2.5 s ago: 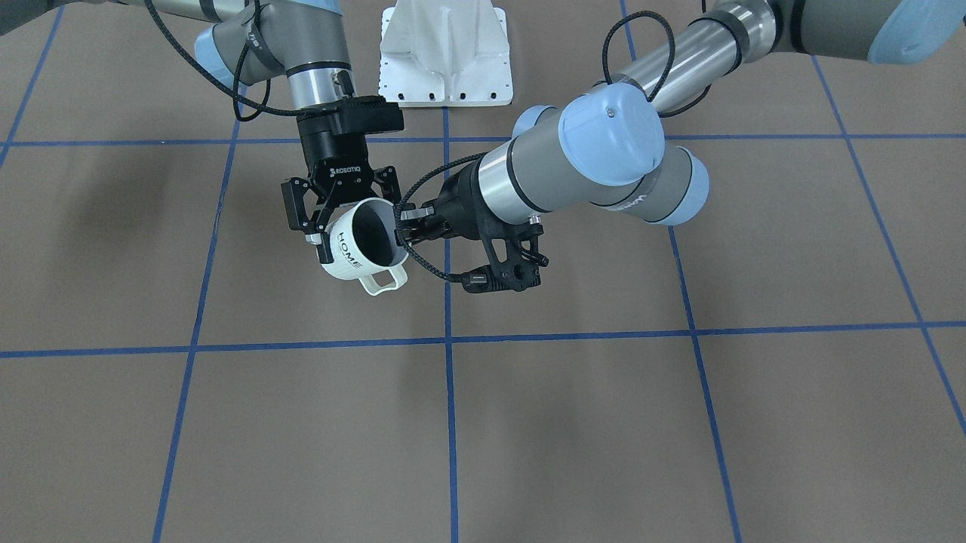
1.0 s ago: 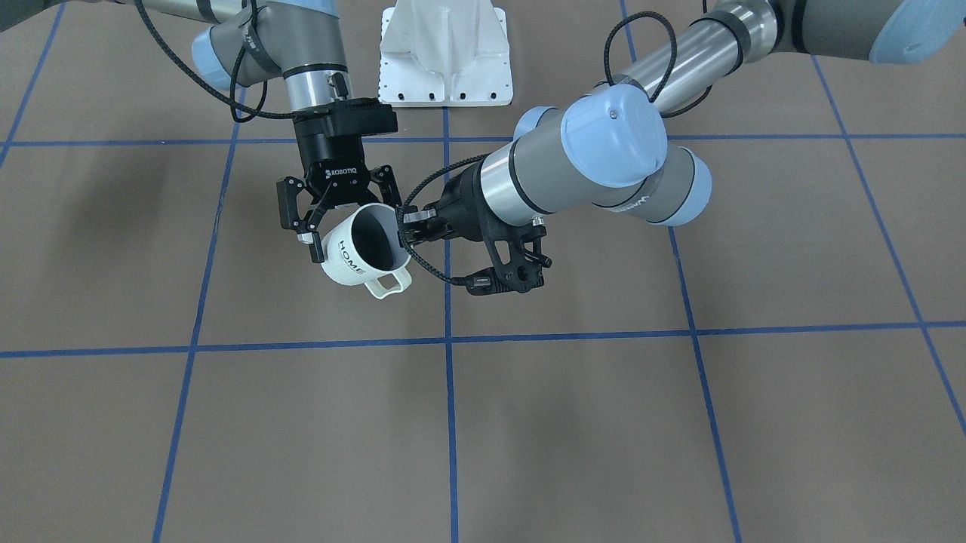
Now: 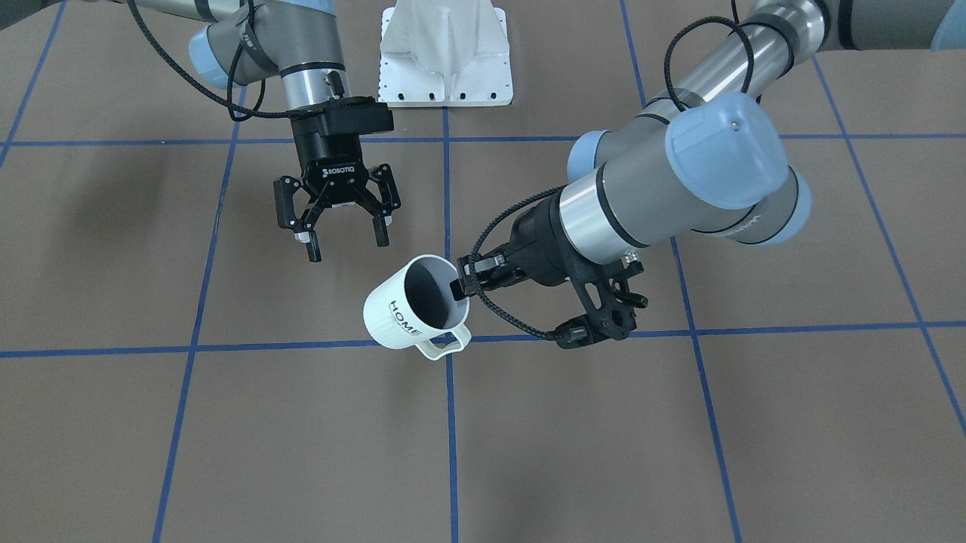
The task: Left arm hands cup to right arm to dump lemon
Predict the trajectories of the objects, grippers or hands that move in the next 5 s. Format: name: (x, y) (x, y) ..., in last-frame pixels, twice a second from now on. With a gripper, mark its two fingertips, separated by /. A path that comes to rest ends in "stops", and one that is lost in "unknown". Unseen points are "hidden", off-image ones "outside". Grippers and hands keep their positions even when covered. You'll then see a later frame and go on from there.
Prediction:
white HOME mug: (415, 306) (513, 352) (637, 375) (718, 358) (789, 333) (859, 308) (851, 287) (823, 266) (794, 245) (788, 240) (788, 240)
robot's left gripper: (458, 293)/(456, 293) (548, 333)/(546, 334) (674, 357)/(672, 358) (762, 369)/(760, 369) (887, 391)/(885, 392) (917, 300)/(915, 300) (866, 246)/(864, 246) (847, 231)/(845, 231) (822, 230)/(820, 230) (831, 225)/(800, 226) (887, 210)/(831, 209)
robot's right gripper: (380, 248)/(318, 262) (345, 270)/(277, 286) (200, 306)/(117, 327) (83, 294)/outside (61, 288)/outside (59, 285)/outside (44, 273)/outside (20, 264)/outside (4, 256)/outside outside outside

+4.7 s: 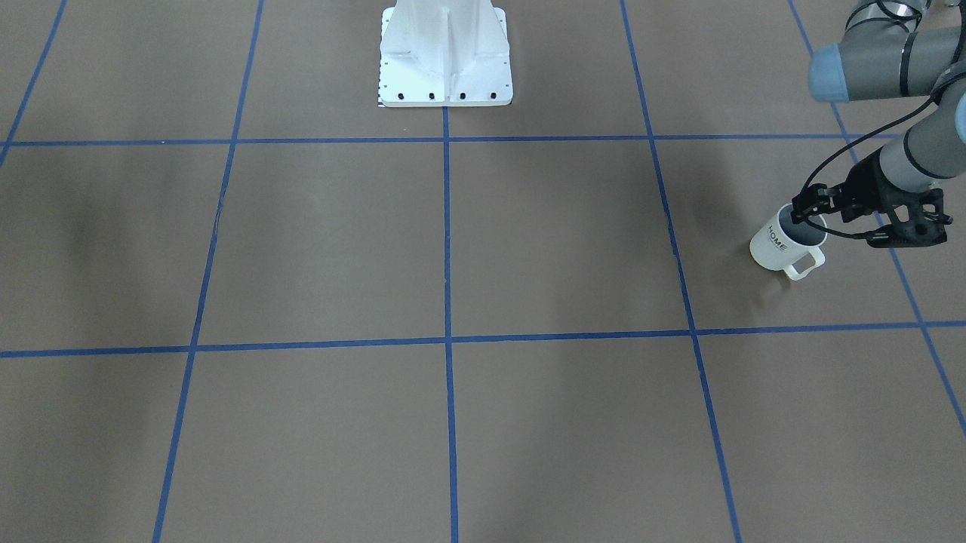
robot's left gripper: (842, 218)/(795, 219) (925, 210)/(865, 205) outside/(924, 201) outside outside outside outside outside stops

